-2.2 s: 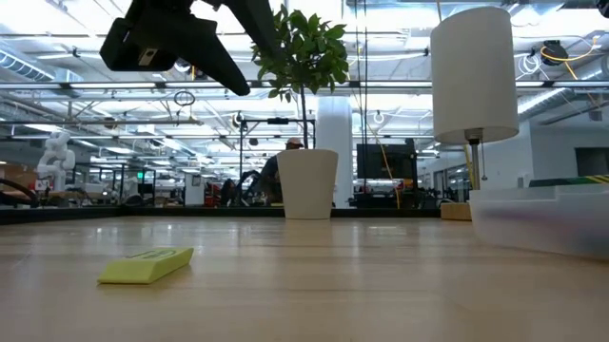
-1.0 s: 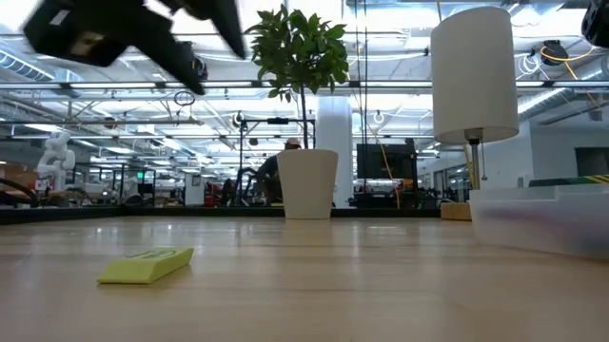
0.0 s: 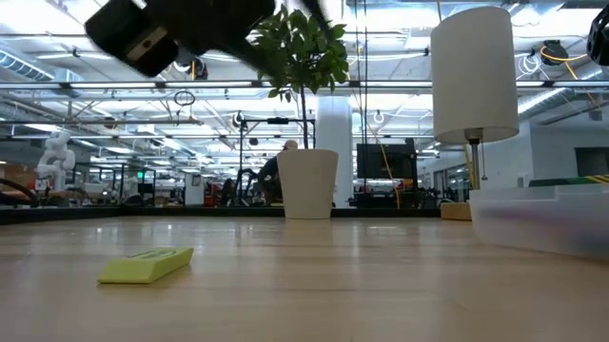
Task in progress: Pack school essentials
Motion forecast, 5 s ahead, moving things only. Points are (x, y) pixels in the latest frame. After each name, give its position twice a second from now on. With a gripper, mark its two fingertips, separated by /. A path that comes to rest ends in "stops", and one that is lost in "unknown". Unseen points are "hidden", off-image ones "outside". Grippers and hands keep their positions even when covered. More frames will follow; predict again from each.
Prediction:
yellow eraser: (147, 265) (147, 265) (147, 265) (147, 265) (147, 265) (147, 265) (195, 234) (273, 183) (374, 112) (436, 28) (444, 24)
robot's left gripper: (279, 76)/(324, 36) (282, 26)/outside (202, 89)/(299, 52) (94, 169)/(207, 158) (111, 247)/(201, 250) (120, 260)/(179, 265) (136, 265)/(168, 267) (174, 244)/(204, 242) (359, 118)/(383, 104) (431, 27)/(444, 13) (444, 21)/(451, 13)
robot's right gripper: outside outside outside outside outside outside outside outside outside outside outside/(485, 25)

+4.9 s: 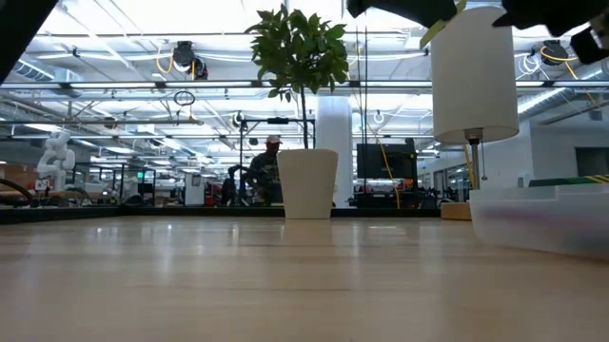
robot's left gripper: (441, 22)/(448, 13) (448, 21)/(454, 15) (447, 22)/(453, 16) (416, 47)/(433, 31) (329, 70)/(347, 53) (279, 69)/(288, 63) (296, 74)/(306, 64) (342, 48)/(360, 25) (340, 46)/(358, 22) (340, 51)/(357, 30) (343, 59)/(359, 42)
robot's right gripper: outside/(496, 20) (438, 1)/(454, 31) (444, 15)/(450, 26) (462, 14)/(464, 18) outside outside outside outside outside outside outside

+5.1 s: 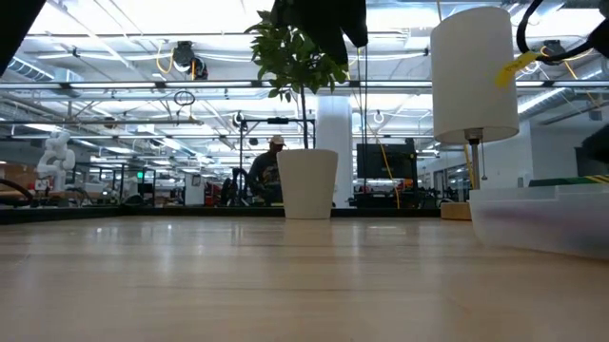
robot's left gripper: (343, 59)/(359, 42) (343, 59)/(359, 42) (341, 58)/(357, 40) (317, 6)/outside outside outside outside outside outside (218, 11)/(218, 10) (201, 16)/(201, 16)
robot's right gripper: outside outside outside outside outside outside outside outside outside (502, 19)/(502, 19) (506, 35)/(506, 35)

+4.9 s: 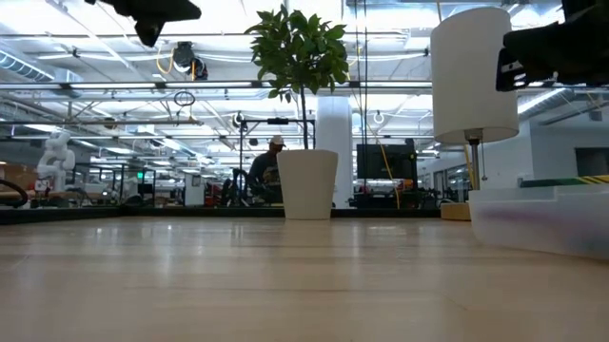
robot's left gripper: (203, 12)/(203, 12) (200, 15)/(200, 15) (202, 9)/(202, 9) (203, 10)/(203, 10) (206, 6)/(206, 6) (206, 5)/(206, 5) (204, 19)/(204, 19) (177, 39)/(177, 39) (150, 36)/(150, 35) (143, 48)/(143, 48) (142, 76)/(142, 76)
robot's right gripper: (506, 34)/(506, 34) (496, 44)/(496, 44) (487, 62)/(487, 62) (468, 77)/(468, 77) (477, 81)/(477, 81) (472, 97)/(472, 97) stops

